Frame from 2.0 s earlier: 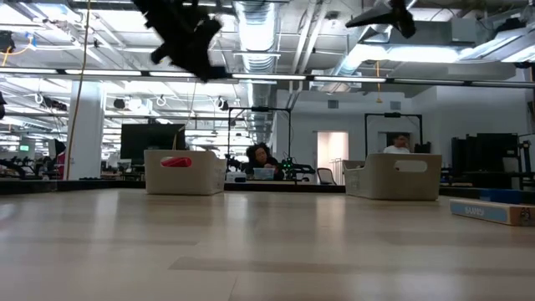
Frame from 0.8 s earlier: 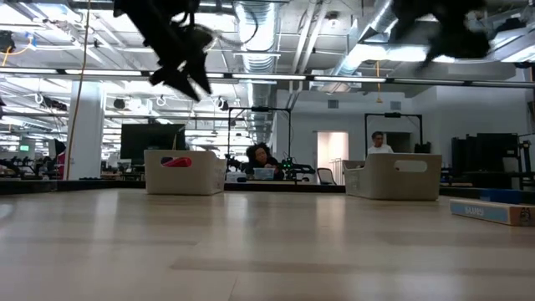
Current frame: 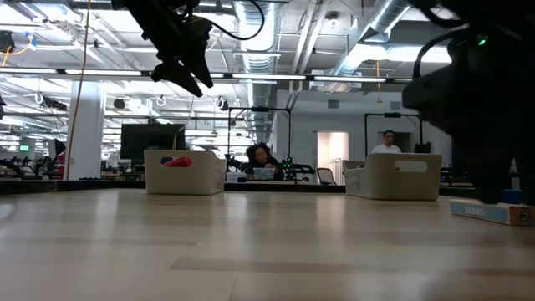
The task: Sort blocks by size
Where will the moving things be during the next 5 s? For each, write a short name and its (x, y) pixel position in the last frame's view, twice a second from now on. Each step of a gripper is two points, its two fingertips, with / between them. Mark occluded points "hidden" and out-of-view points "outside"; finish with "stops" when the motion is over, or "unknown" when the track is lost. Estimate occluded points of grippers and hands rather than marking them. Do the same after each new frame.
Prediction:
long printed wooden block: (493, 212) (493, 212) (453, 194) (392, 126) (326, 57) (296, 5) hidden hidden (266, 12) (220, 85) (184, 134)
robot's left gripper: (201, 95)/(210, 87) (194, 99)/(202, 93) (196, 97)/(202, 89) (217, 76)/(222, 60) (245, 36)/(248, 14) outside outside outside outside (234, 104)/(238, 102) (195, 140)/(203, 140)
robot's right gripper: (491, 199)/outside (485, 212)/(525, 211) (464, 206)/(479, 206) (400, 128)/(409, 133) (328, 56)/(335, 68) outside/(299, 6) outside outside outside outside/(343, 22) outside/(343, 23)

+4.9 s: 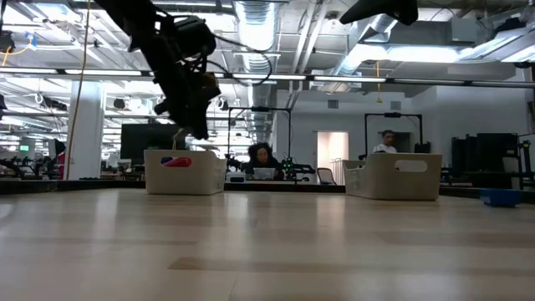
long printed wooden block: (186, 130) (176, 150) (173, 153) stops
blue block: (502, 198) (502, 198) (502, 198) (502, 198) (502, 198) (502, 198) (491, 198) (404, 139) (326, 47) (311, 6) hidden
robot's left gripper: (202, 137)/(207, 137) (192, 140)/(205, 137) (224, 93)/(236, 77) (203, 59)/(211, 38) (195, 63)/(203, 44) (195, 63)/(202, 44) (195, 63)/(202, 45) (198, 62)/(201, 41) (253, 23)/outside (296, 7)/outside outside
robot's right gripper: outside/(343, 23) (415, 54)/(435, 74) (492, 119)/(516, 119) (494, 166)/(532, 163) (478, 177)/(522, 178) (475, 185)/(516, 183) (483, 199)/(514, 199) (409, 168)/(420, 174) (314, 38)/(317, 53) outside/(305, 7) outside

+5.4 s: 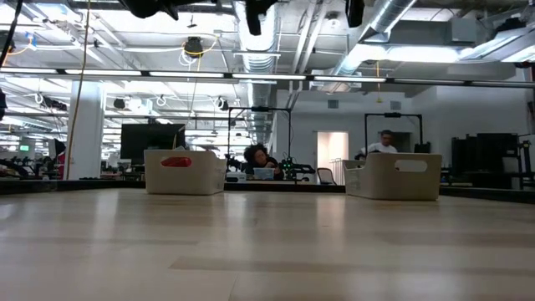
blue block: hidden hidden hidden (256, 43) (198, 118) (176, 142) hidden hidden hidden hidden hidden
robot's left gripper: outside outside outside (289, 22)/(290, 13) (211, 127)/(216, 125) (195, 135)/(206, 132) (223, 97)/(235, 87) (215, 70)/(224, 59) (205, 50)/(214, 37) (200, 47)/(209, 33) (202, 46)/(209, 33)
robot's right gripper: outside outside outside outside/(325, 21) (345, 30)/(356, 64) (481, 103)/(500, 120) outside outside outside outside outside

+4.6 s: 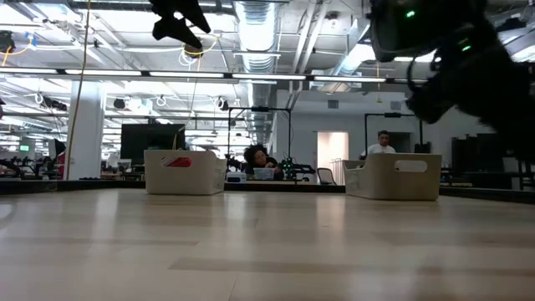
red block: hidden hidden hidden (532, 201) (528, 201) (516, 199) (375, 105) (318, 59) (290, 30) (262, 2) (257, 12)
robot's left gripper: (201, 47)/(209, 33) (201, 46)/(209, 33) (202, 46)/(209, 32) (202, 46)/(209, 32) (202, 46)/(209, 32) (202, 46)/(209, 32) (218, 38)/(220, 19) (244, 42)/(245, 14) (262, 32)/(265, 4) (291, 17)/outside (294, 10)/outside
robot's right gripper: (528, 165)/outside outside outside outside outside outside (364, 114)/(372, 124) (289, 11)/(295, 28) outside/(266, 0) stops

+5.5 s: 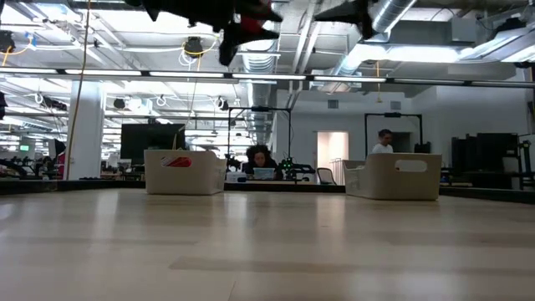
red block: (252, 22) (206, 106) (196, 144) (196, 155) stops
robot's left gripper: (280, 33)/(283, 21) (202, 129)/(209, 127) (187, 153)/(198, 151) (184, 89)/(195, 81) (167, 92)/(171, 74) (153, 106)/(156, 89) (139, 119)/(139, 109) (139, 120)/(139, 116) (140, 120)/(138, 121) stops
robot's right gripper: outside/(312, 18) outside/(341, 13) outside/(340, 23) outside/(371, 20) (404, 35)/(405, 54) (428, 47)/(427, 57) (421, 87)/(421, 94) (421, 89)/(421, 95) stops

